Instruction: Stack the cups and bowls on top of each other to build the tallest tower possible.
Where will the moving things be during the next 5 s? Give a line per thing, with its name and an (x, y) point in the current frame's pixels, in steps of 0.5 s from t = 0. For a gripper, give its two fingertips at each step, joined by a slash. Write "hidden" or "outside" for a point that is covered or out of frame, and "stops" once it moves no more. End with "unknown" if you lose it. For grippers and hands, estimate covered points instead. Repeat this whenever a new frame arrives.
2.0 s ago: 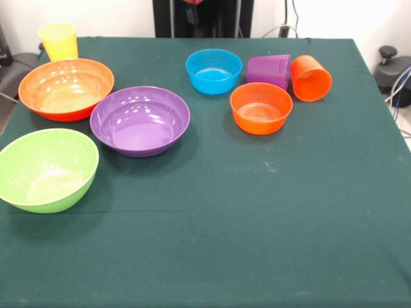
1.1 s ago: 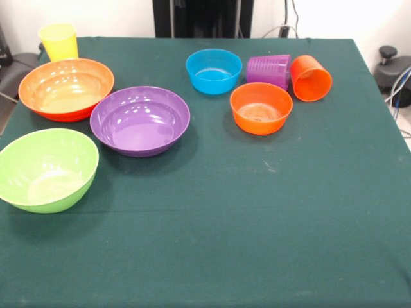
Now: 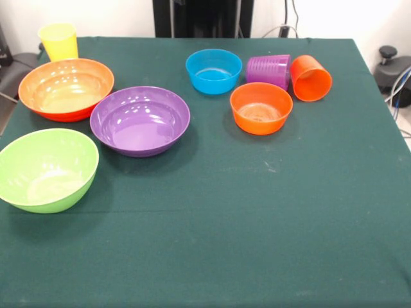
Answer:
robot gripper: (182, 4)/(177, 2) (180, 15)/(175, 13) (175, 37)/(170, 33) (176, 37)/(172, 34) (178, 37)/(173, 35) (171, 38)/(166, 35) (159, 41)/(153, 38) (150, 42)/(145, 39) (147, 39)/(142, 37) (144, 37)/(139, 33) (140, 36)/(135, 32)

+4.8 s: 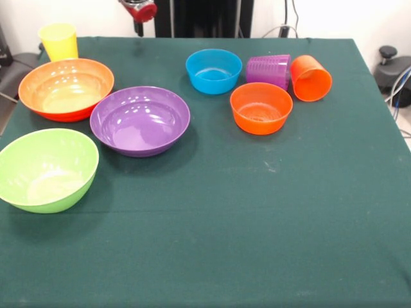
large orange bowl: (66, 90) (66, 90) (66, 90) (66, 90) (66, 90) (66, 90) (66, 90) (59, 91) (57, 94) stops
robot gripper: (141, 36)/(136, 32) (137, 37)/(132, 33) (130, 44)/(125, 40) (124, 58)/(119, 54) (120, 68)/(115, 65) (115, 73)/(109, 70) (109, 74)/(103, 70) (98, 69)/(92, 66) (90, 60)/(84, 56) (76, 47)/(71, 44) (64, 36)/(58, 32)

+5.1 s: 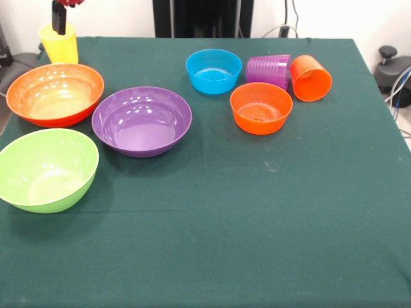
robot gripper: (62, 34)/(55, 30) (55, 30)/(49, 26) (22, 55)/(15, 51) (4, 83)/(1, 78) (6, 107)/(2, 103) (7, 116)/(1, 111) outside outside outside outside outside

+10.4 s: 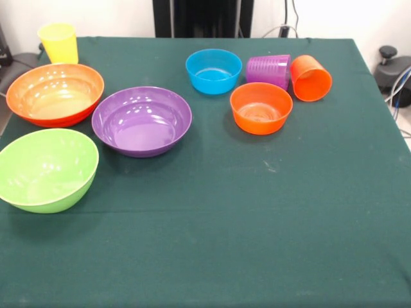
robot gripper: outside outside (3, 45)/(0, 41) (11, 47)/(6, 43) (22, 51)/(15, 47) (30, 55)/(23, 51) (33, 57)/(26, 52) (34, 57)/(27, 53) (36, 56)/(29, 52) (40, 53)/(33, 49) (52, 42)/(46, 39)

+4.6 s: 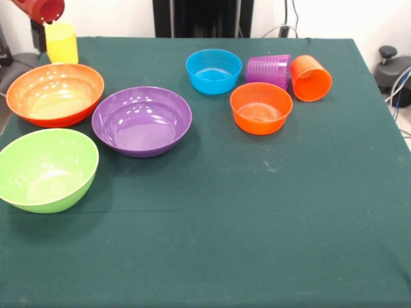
large orange bowl: (55, 95) (55, 95) (55, 95) (55, 95) (55, 95) (55, 95) (55, 95) (55, 95) (55, 95) (55, 95) (47, 93)
robot gripper: (43, 51)/(37, 48) (54, 40)/(48, 37) (62, 30)/(57, 26) (72, 23)/(68, 20) (79, 22)/(75, 19) (76, 25)/(70, 22) (66, 40)/(61, 36) (56, 57)/(50, 54) (42, 76)/(36, 72) (30, 95)/(24, 91) (19, 113)/(12, 109)

